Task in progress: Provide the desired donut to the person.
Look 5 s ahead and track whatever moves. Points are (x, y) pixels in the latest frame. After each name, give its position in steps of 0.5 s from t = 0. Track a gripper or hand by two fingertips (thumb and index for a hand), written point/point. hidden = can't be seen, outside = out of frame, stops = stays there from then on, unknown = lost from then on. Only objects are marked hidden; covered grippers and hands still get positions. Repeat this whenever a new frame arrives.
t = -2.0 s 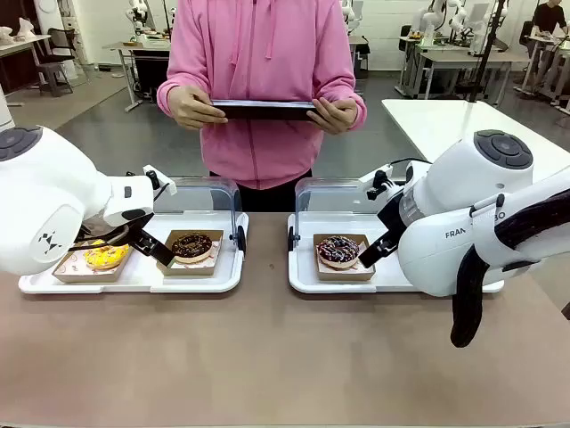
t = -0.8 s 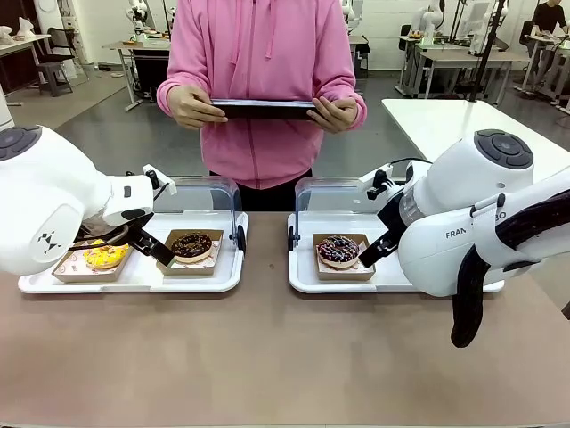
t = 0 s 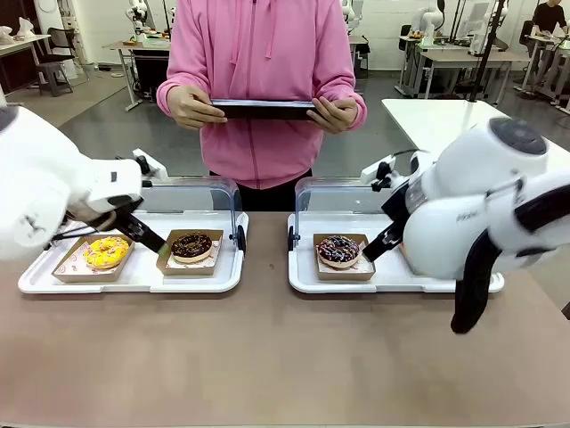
dark serving tray: (261, 110) (261, 110) (261, 110) (260, 110) (259, 110) (258, 110) (254, 110) (255, 118) (269, 111) (277, 111) (268, 108)
hand on the left: (211, 103)/(225, 114) (211, 103)/(225, 114) (211, 103)/(225, 114) (210, 103)/(224, 114) (209, 103)/(223, 114) (207, 103)/(221, 114) (202, 103)/(216, 114) (191, 119)/(205, 136) (113, 163)/(83, 176) stops
hand on the right: (331, 103)/(313, 100) (331, 103)/(312, 100) (330, 103)/(311, 99) (329, 103)/(311, 99) (329, 103)/(310, 99) (327, 103)/(308, 99) (323, 103)/(305, 99) (322, 116)/(305, 122) (335, 115)/(315, 119) (346, 111)/(328, 114) (338, 109)/(319, 112)
robot's left gripper: (166, 253)/(137, 234) (103, 212)/(78, 193) (50, 198)/(29, 180) (35, 192)/(14, 177) (32, 182)/(10, 168) (31, 184)/(10, 169) stops
robot's right gripper: (396, 239)/(366, 260) (435, 196)/(415, 223) (492, 175)/(474, 202) (503, 169)/(485, 196) (506, 151)/(484, 178) (502, 149)/(480, 177) stops

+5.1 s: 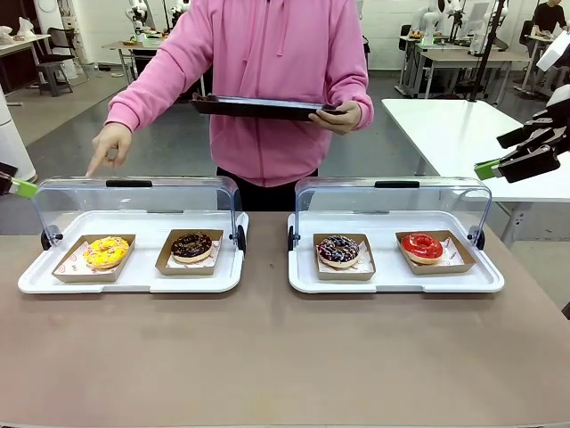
yellow frosted donut in cardboard box: (94, 257) (94, 257) (94, 257) (94, 257) (94, 257) (94, 257) (94, 257) (97, 256) (91, 252) (83, 246) (40, 215)
dark serving tray: (266, 108) (257, 109) (254, 109) (250, 109) stops
hand on the right: (336, 109)/(317, 111) (328, 110)/(309, 113) (325, 110)/(306, 113) stops
robot's left gripper: (35, 191)/(16, 174) (38, 227)/(52, 197) (36, 235)/(58, 202) (46, 272)/(72, 239) (43, 286)/(68, 254) (54, 289)/(75, 257) (62, 283)/(75, 263) (67, 282)/(74, 272) (71, 275)/(71, 275) (57, 268)/(58, 267) (5, 243)/(6, 242)

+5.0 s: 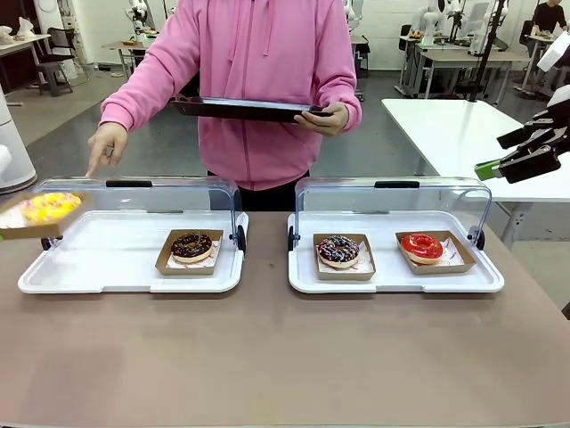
yellow frosted donut in cardboard box: (40, 215) (26, 181) (28, 182) (28, 182) (28, 183) (28, 183) (32, 179) (57, 161) (119, 157) (182, 154) (222, 155)
dark serving tray: (248, 110) (249, 110) (252, 113) (252, 134) (252, 155) (255, 165) stops
hand on the left: (110, 161)/(88, 177) (123, 151)/(106, 167) (184, 102)/(185, 121) (178, 124)/(178, 141) (172, 146)/(171, 160) (171, 154)/(173, 168) (167, 155)/(172, 170) stops
hand on the right: (322, 110)/(303, 113) (322, 111)/(303, 114) (323, 115)/(305, 119) (330, 133)/(322, 141) (336, 151)/(340, 162) (342, 160)/(347, 170) stops
robot's left gripper: (5, 243)/(6, 242) outside outside outside outside outside outside (22, 168)/(22, 167) (120, 138)/(120, 138) (180, 151)/(180, 151) (198, 170)/(199, 169)

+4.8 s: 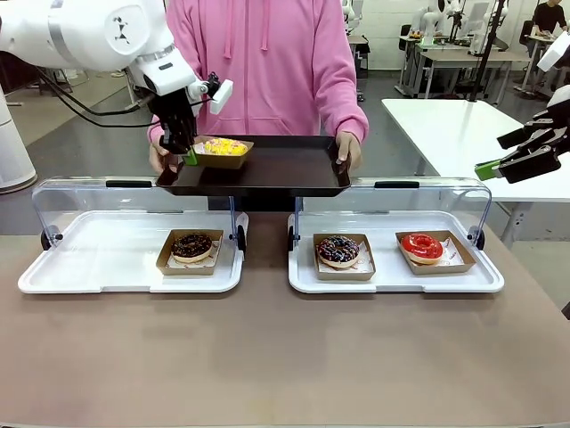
yellow frosted donut in cardboard box: (219, 152) (225, 160) (224, 160) (224, 159) (223, 151) (223, 139) (223, 134) stops
dark serving tray: (255, 166) (255, 166) (255, 166) (255, 164) (254, 156) (252, 143) (251, 138) stops
hand on the left: (165, 155)/(171, 170) (165, 155)/(171, 170) (165, 155)/(171, 170) (166, 153)/(172, 169) (172, 145)/(176, 159) (182, 132)/(182, 145) (185, 128)/(183, 141) (188, 133)/(180, 143) stops
hand on the right: (340, 160)/(346, 171) (340, 160)/(346, 171) (340, 160)/(346, 171) (339, 158)/(344, 169) (335, 149)/(339, 161) (325, 137)/(329, 150) (315, 136)/(324, 147) (318, 140)/(326, 149) stops
robot's left gripper: (193, 163)/(193, 162) (199, 172)/(200, 170) (192, 171)/(199, 157) (181, 168)/(193, 145) (177, 171)/(191, 149) (178, 170)/(192, 147) (178, 170)/(192, 147) (175, 172)/(189, 150) (79, 200)/(94, 180) (24, 231)/(25, 205) (1, 209)/outside

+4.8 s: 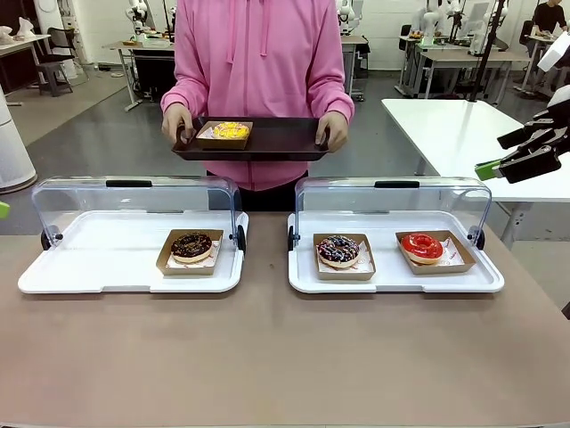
yellow frosted donut in cardboard box: (224, 134) (221, 132) (217, 130) (214, 128) (221, 128) (229, 128) (227, 125) (216, 124) (211, 125) stops
dark serving tray: (251, 138) (247, 136) (243, 135) (239, 133) (246, 133) (254, 133) (252, 131) (243, 130) (237, 131) stops
hand on the left: (190, 134)/(180, 144) (185, 131)/(176, 141) (181, 128)/(173, 139) (176, 126)/(169, 136) (183, 126)/(176, 137) (190, 127)/(183, 137) (188, 124)/(181, 134) (178, 123)/(170, 133) (172, 124)/(164, 134) (169, 126)/(161, 136) (168, 127)/(160, 136)
hand on the right: (318, 142)/(326, 150) (314, 138)/(321, 148) (311, 135)/(316, 146) (307, 131)/(312, 144) (317, 140)/(323, 159) (327, 148)/(334, 174) (332, 153)/(338, 180) (329, 154)/(338, 180) stops
robot's left gripper: (8, 212)/outside (4, 208)/outside (15, 196)/outside (24, 194)/(7, 170) stops
robot's right gripper: (501, 146)/(479, 174) (501, 146)/(479, 174) (501, 146)/(479, 174) (501, 146)/(479, 174) (501, 146)/(479, 174) (501, 146)/(479, 174) (501, 146)/(479, 174) (499, 145)/(478, 174) (396, 165)/(389, 195) (373, 215)/(379, 245) (370, 226)/(375, 259)

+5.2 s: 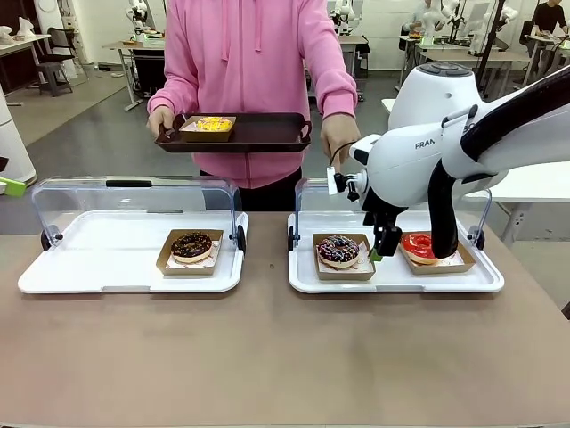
chocolate donut with colorful sprinkles in cardboard box: (344, 256) (344, 256) (344, 256) (344, 256) (342, 254) (341, 253) (342, 251) (344, 248) (355, 213) (362, 202) (361, 203)
hand on the right: (327, 154)/(337, 179) (327, 154)/(337, 179) (327, 154)/(337, 179) (327, 154)/(337, 179) (328, 154)/(337, 179) (328, 154)/(338, 179) (327, 154)/(338, 179) (327, 154)/(338, 179) (315, 145)/(306, 154) (306, 132)/(310, 147) (310, 134)/(313, 147)
robot's right gripper: (370, 227)/(375, 260) (362, 247)/(369, 279) (362, 250)/(369, 282) (363, 257)/(369, 280) (365, 268)/(367, 275) (367, 271)/(367, 272) (370, 261)/(370, 262) (378, 262)/(378, 263) (398, 231)/(399, 232) (405, 221)/(406, 222) (403, 222)/(403, 223)

